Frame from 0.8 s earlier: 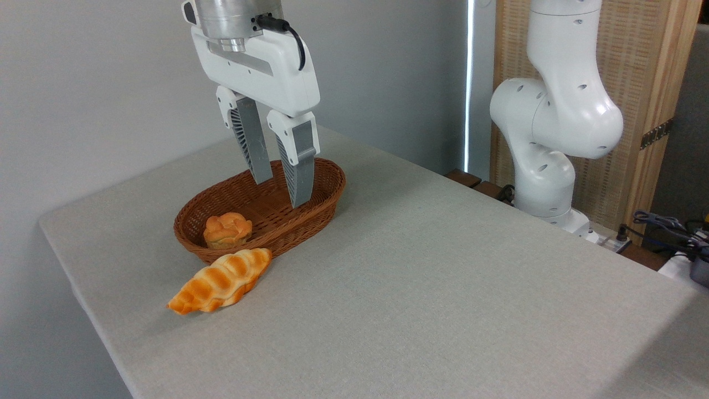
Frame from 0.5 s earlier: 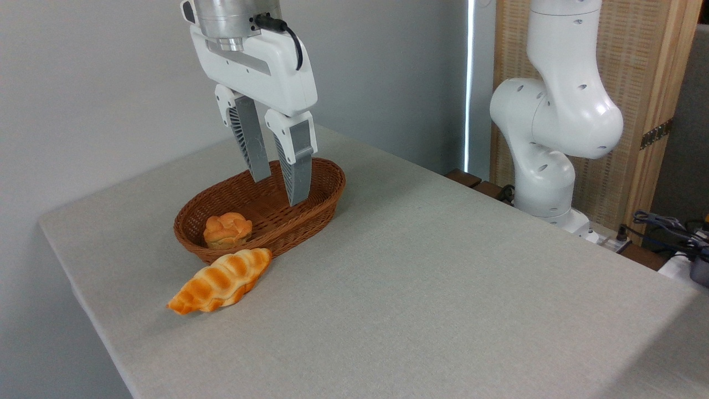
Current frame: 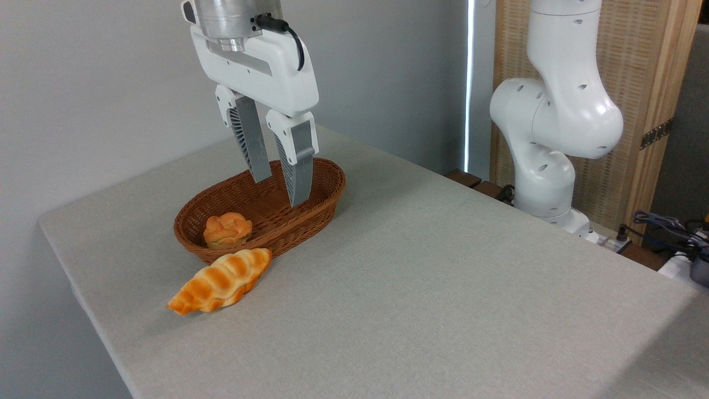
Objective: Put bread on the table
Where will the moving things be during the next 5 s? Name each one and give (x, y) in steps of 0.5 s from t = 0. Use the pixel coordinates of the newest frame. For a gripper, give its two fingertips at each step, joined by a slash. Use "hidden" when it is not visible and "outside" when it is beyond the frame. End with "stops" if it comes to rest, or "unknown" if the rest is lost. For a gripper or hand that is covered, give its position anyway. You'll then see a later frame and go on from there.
round orange bread bun: (228, 232) (228, 232) (228, 232) (228, 232) (228, 232) (228, 232) (228, 232) (231, 223) (235, 213) (239, 203) (282, 220)
robot gripper: (261, 180)/(299, 204) (255, 173)/(289, 197) (234, 164)/(263, 193) (229, 188)/(247, 213) (224, 212)/(231, 234) (224, 220)/(229, 240) (225, 224)/(229, 241) (228, 216)/(233, 232) (232, 206)/(237, 220) (235, 195)/(241, 207) (276, 211)/(282, 225)

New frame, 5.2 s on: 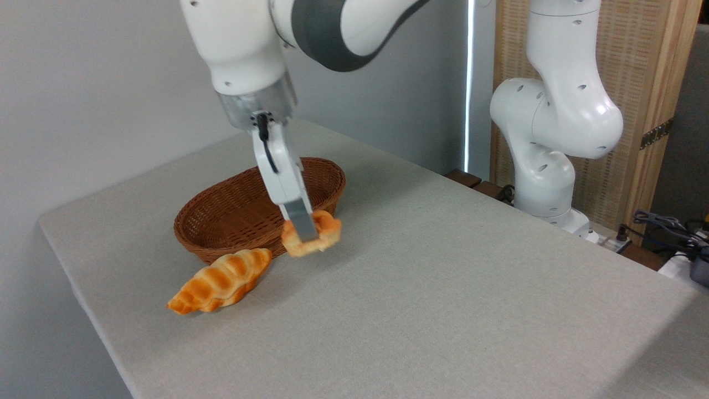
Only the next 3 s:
round orange bread bun: (311, 234) (318, 254) (336, 309) stops
robot gripper: (304, 225)/(309, 239) (310, 245)/(316, 260) (309, 247)/(317, 276) (267, 194)/(291, 223) (251, 182)/(289, 206) (265, 187)/(302, 211) (278, 193)/(315, 216)

